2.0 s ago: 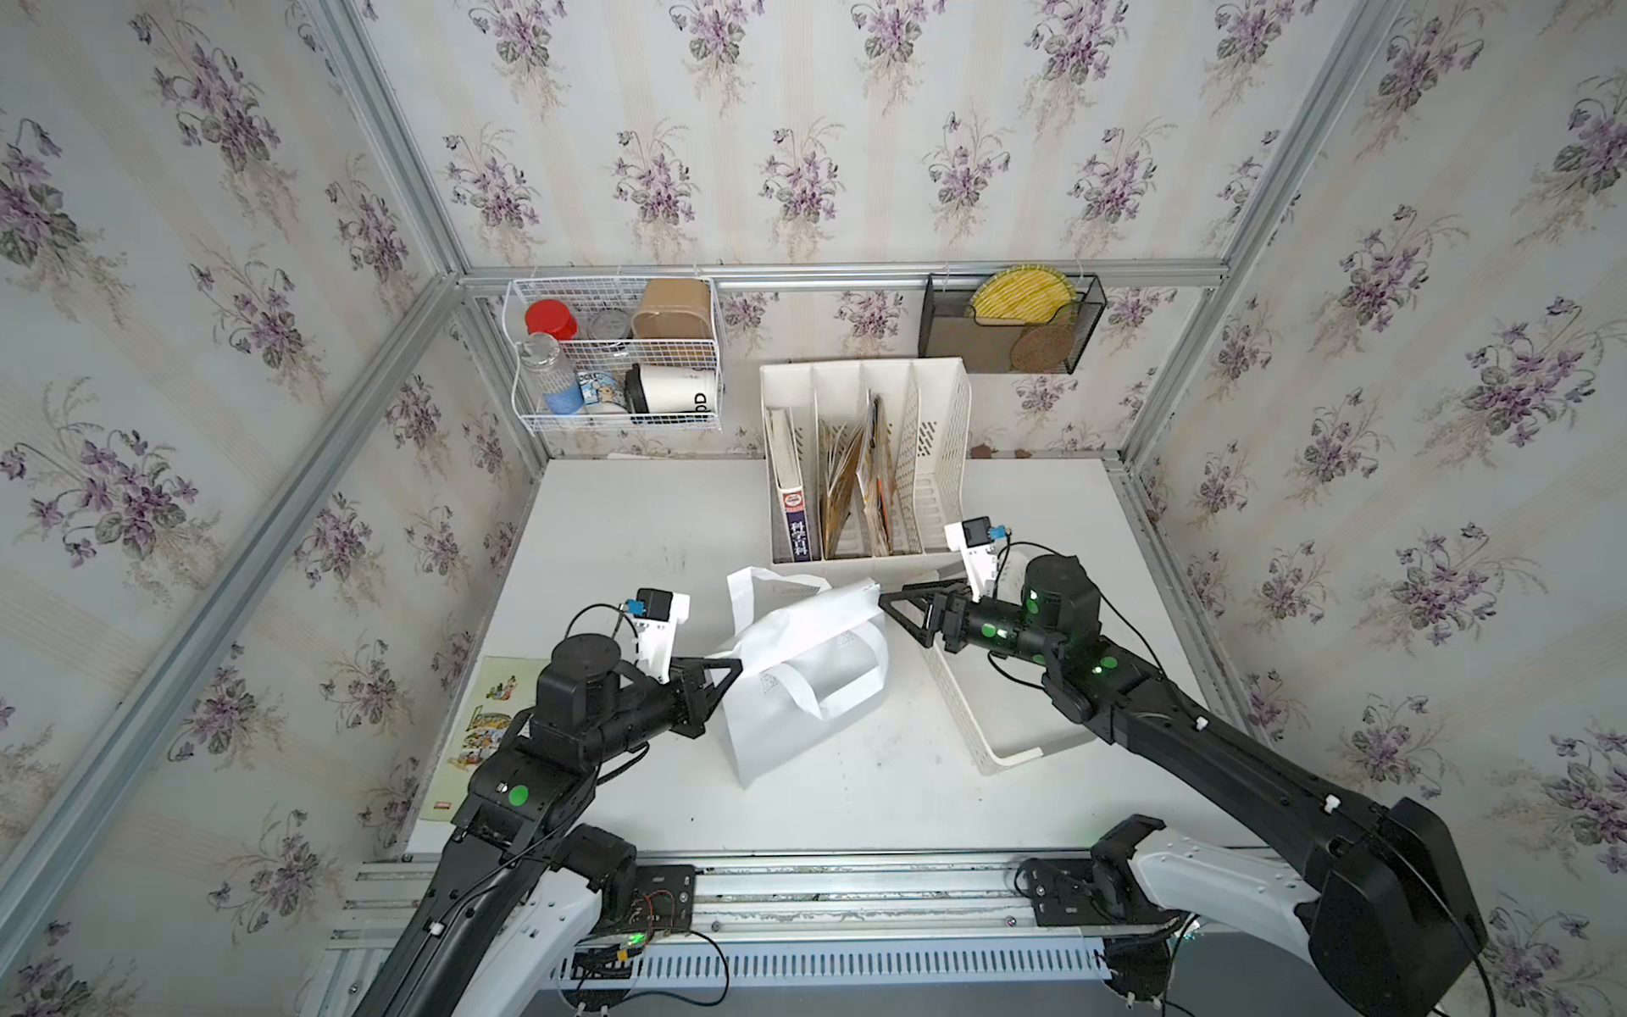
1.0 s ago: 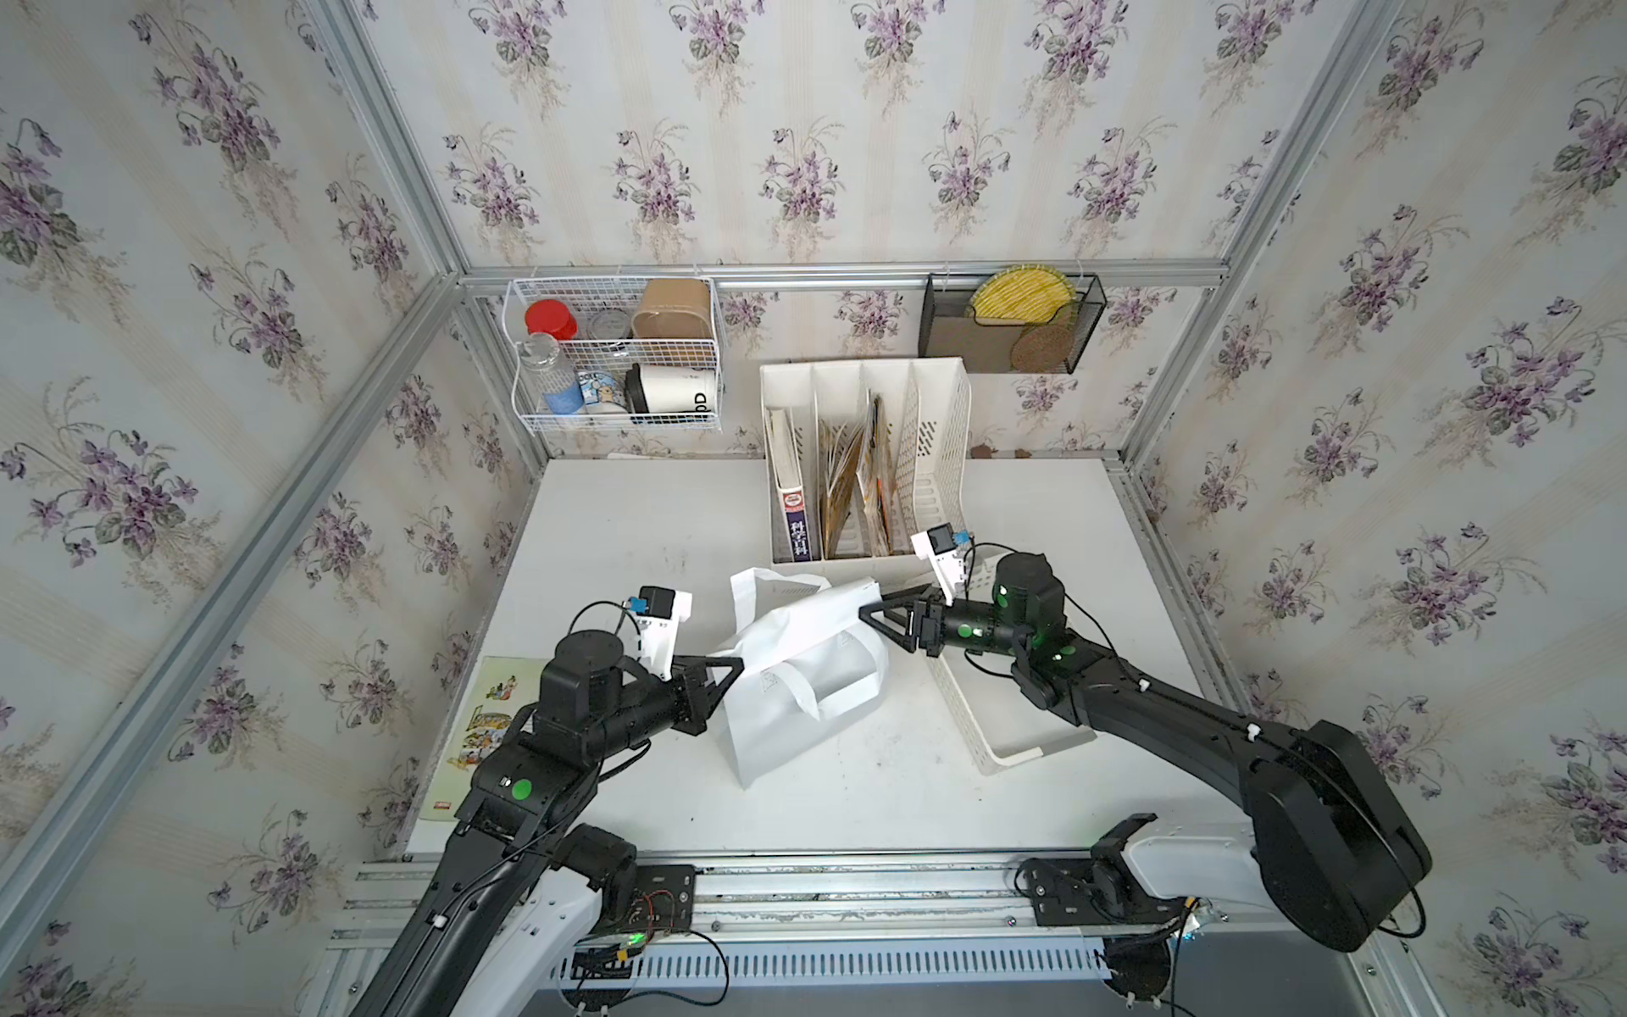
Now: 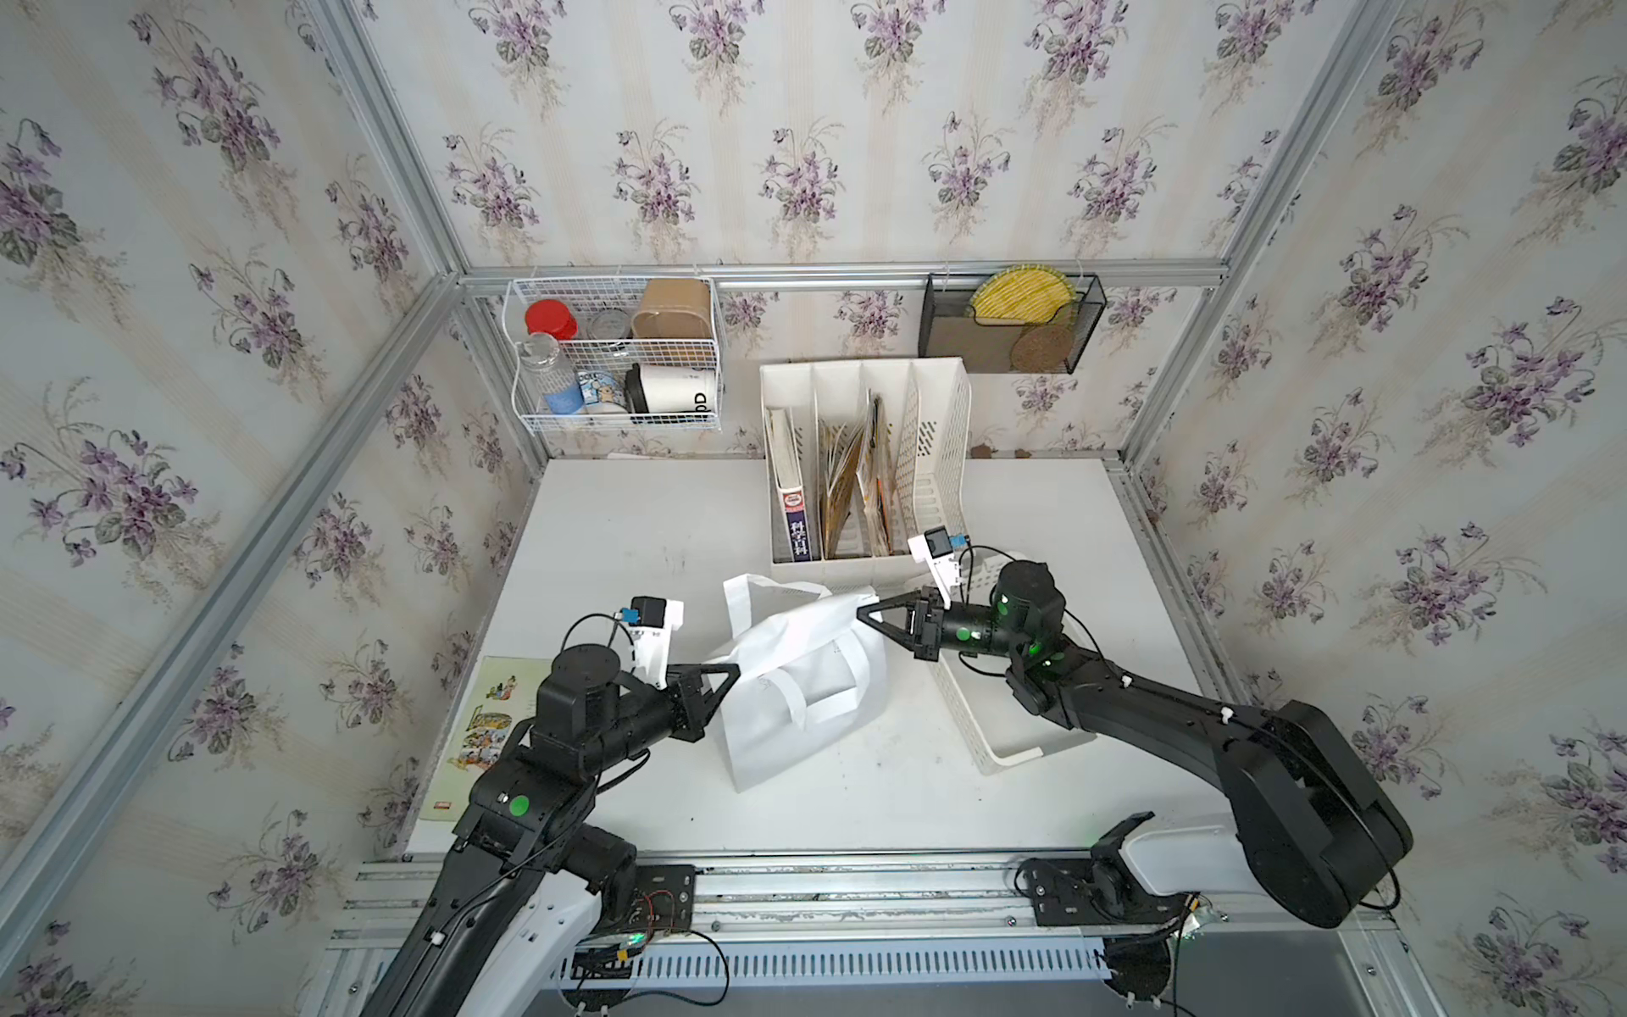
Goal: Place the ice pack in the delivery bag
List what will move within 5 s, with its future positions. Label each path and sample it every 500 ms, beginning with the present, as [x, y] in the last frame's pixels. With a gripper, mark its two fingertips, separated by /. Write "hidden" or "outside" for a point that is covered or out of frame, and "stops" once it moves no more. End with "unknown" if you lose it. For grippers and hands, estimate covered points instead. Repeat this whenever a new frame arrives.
robot's left gripper: [736, 670]/[737, 670] [745, 661]/[745, 661] [706, 659]/[724, 659] [747, 644]/[762, 651] [798, 597]/[822, 617] [816, 592]/[842, 625] [820, 608]/[840, 636] [830, 623]/[831, 624] [818, 623]/[827, 634] [787, 637]/[808, 657] [793, 643]/[795, 645]

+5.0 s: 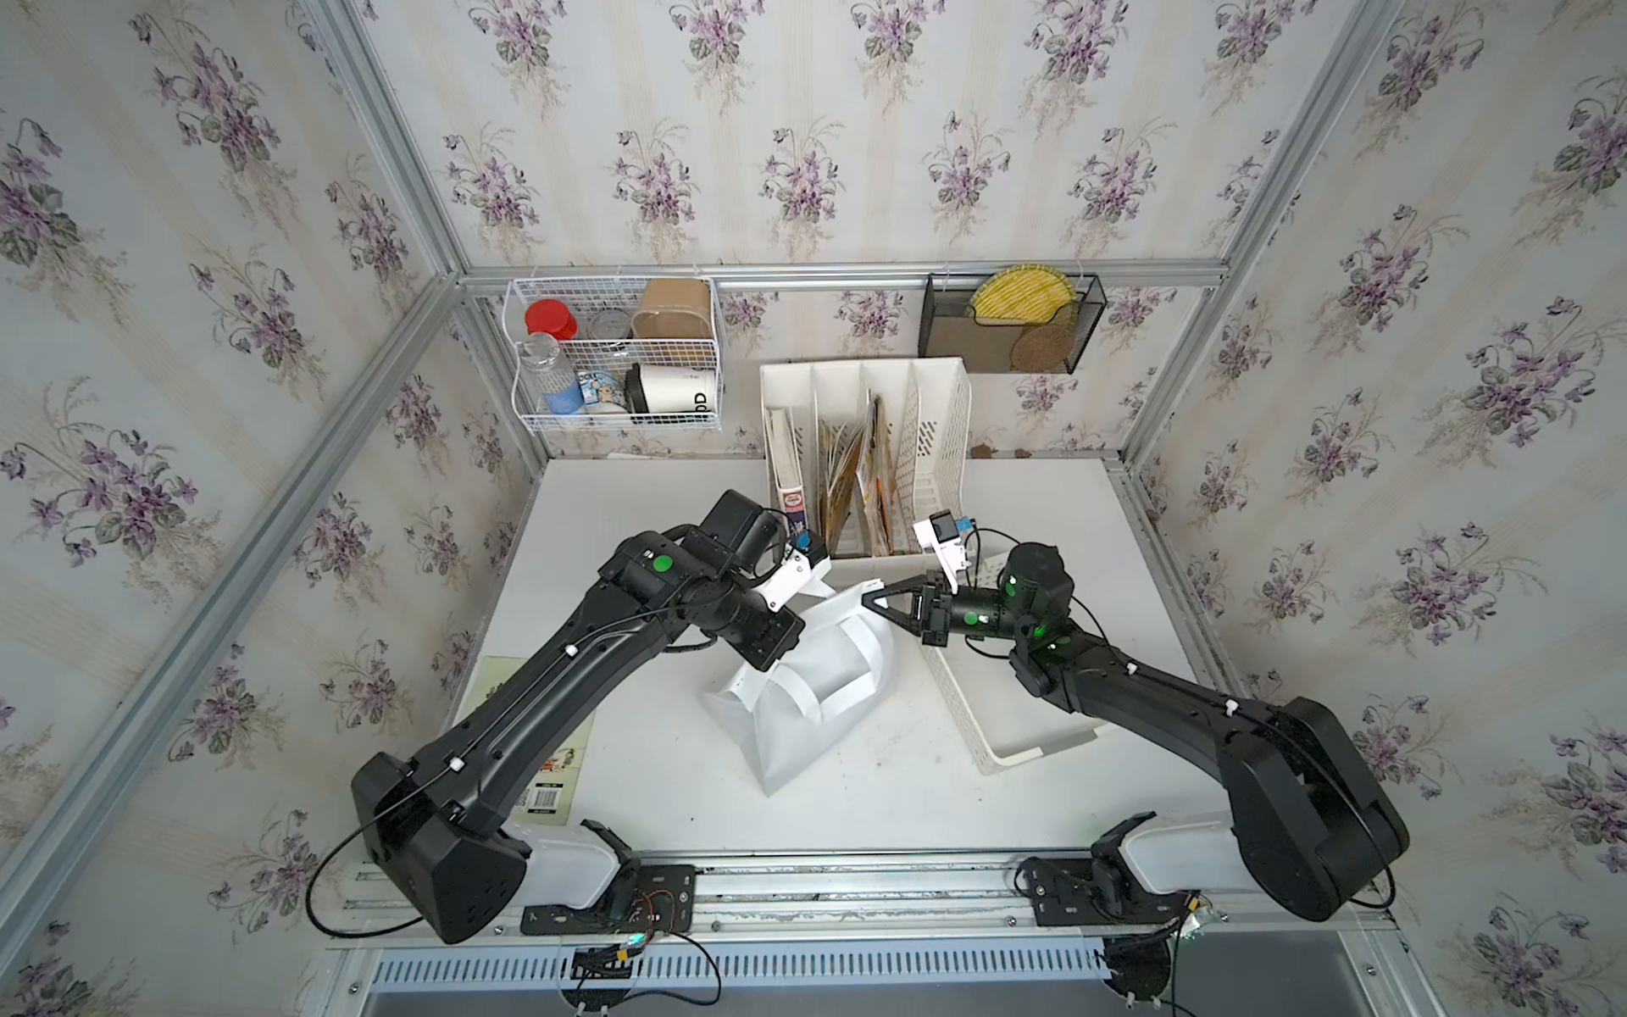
robot's left gripper: [793, 643]/[795, 645] [768, 639]/[790, 657] [765, 657]/[766, 657] [758, 654]/[769, 662] [749, 675]/[758, 681] [744, 671]/[750, 675] [728, 609]/[760, 625] [799, 591]/[828, 608] [817, 608]/[828, 616] [826, 621]/[828, 622] [784, 643]/[800, 655]

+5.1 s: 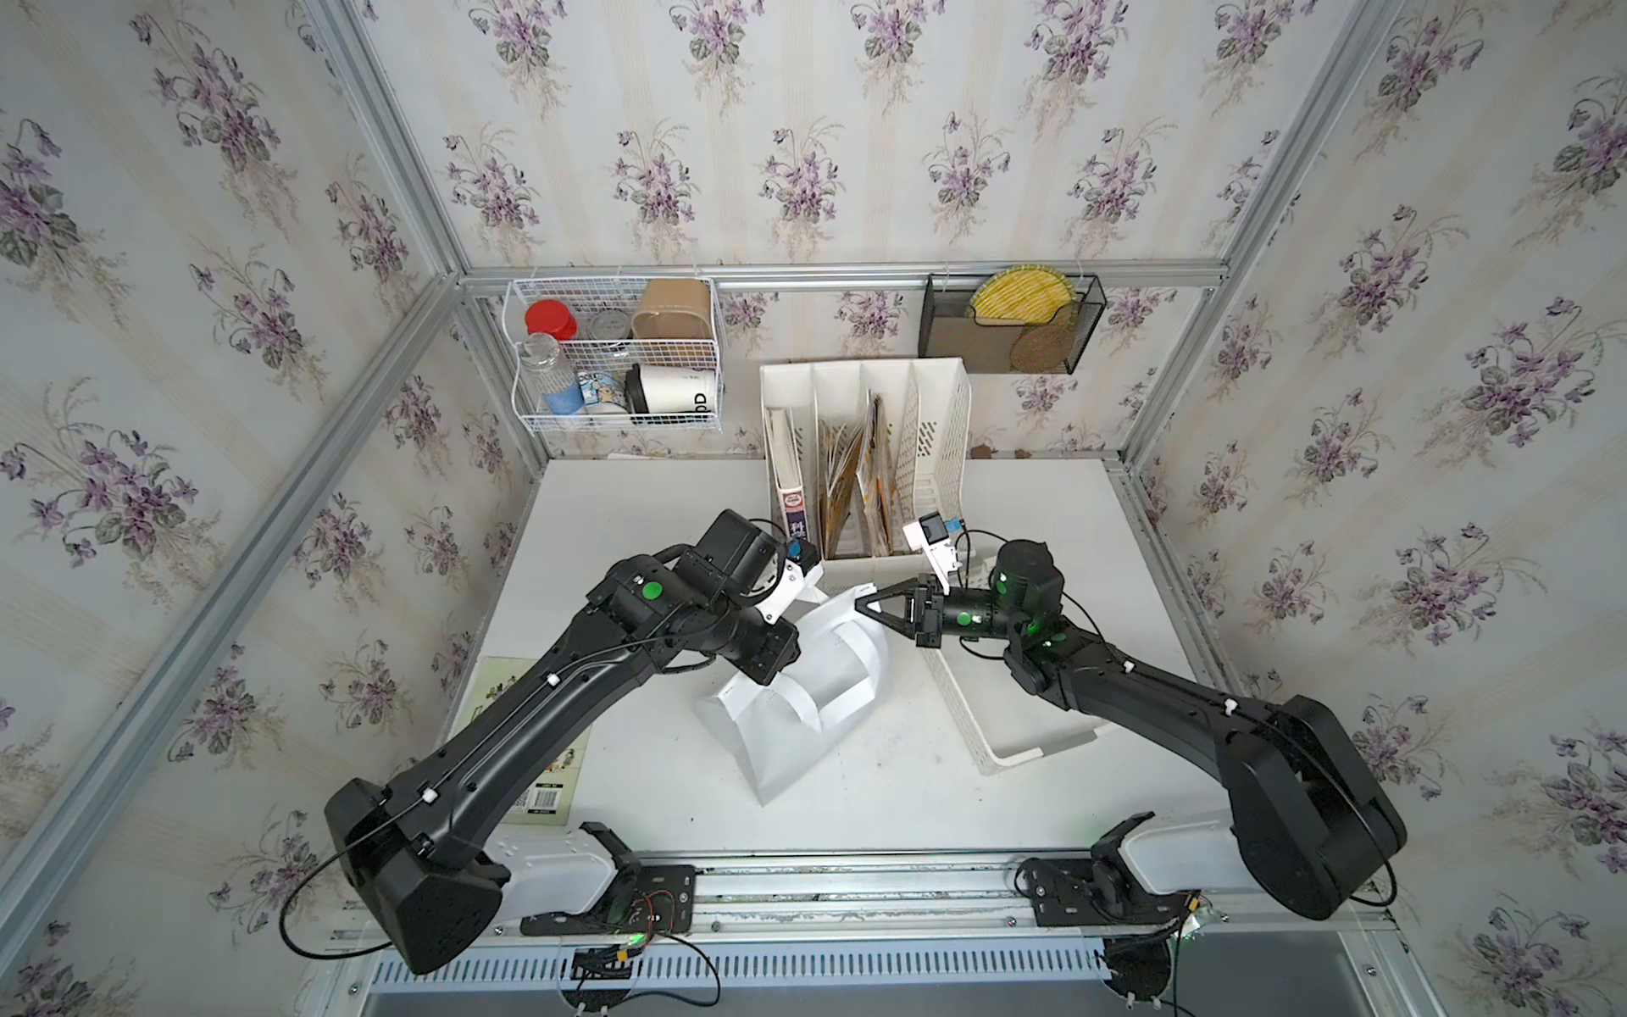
white delivery bag: [796, 686] [796, 684] [768, 651] [771, 642] [775, 632] [793, 628] stops
white plastic basket: [1007, 666] [1007, 666] [1007, 666] [1002, 665] [997, 664] [981, 666] [955, 666] stops
robot's left gripper: [784, 648]/[797, 657] [789, 647]/[790, 648] [760, 611]/[762, 612] [755, 590]/[757, 590] [752, 580]/[769, 579] [753, 544]/[784, 540] [662, 543]/[709, 537] [617, 572]/[688, 562] [564, 615]/[632, 593] [571, 626]/[636, 610] [586, 608]/[649, 597]
robot's right gripper: [857, 604]/[857, 603] [858, 600]/[858, 599] [921, 548]/[959, 549] [1037, 578]/[1086, 609] [1029, 603]/[1070, 633] [1014, 610]/[1045, 641] [983, 602]/[1016, 631] [1040, 542]/[1092, 568] [1071, 558]/[1134, 583] [1062, 593]/[1123, 612] [1054, 586]/[1117, 599]

